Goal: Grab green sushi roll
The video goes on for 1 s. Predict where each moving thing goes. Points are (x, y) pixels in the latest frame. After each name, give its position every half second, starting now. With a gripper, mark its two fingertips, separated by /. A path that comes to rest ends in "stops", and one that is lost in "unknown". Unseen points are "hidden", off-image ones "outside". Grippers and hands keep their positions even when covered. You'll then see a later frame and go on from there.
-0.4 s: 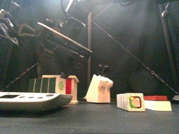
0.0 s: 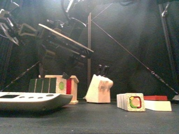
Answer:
right gripper: (42, 79)/(64, 79) (41, 77)/(62, 78) (42, 89)/(65, 88)

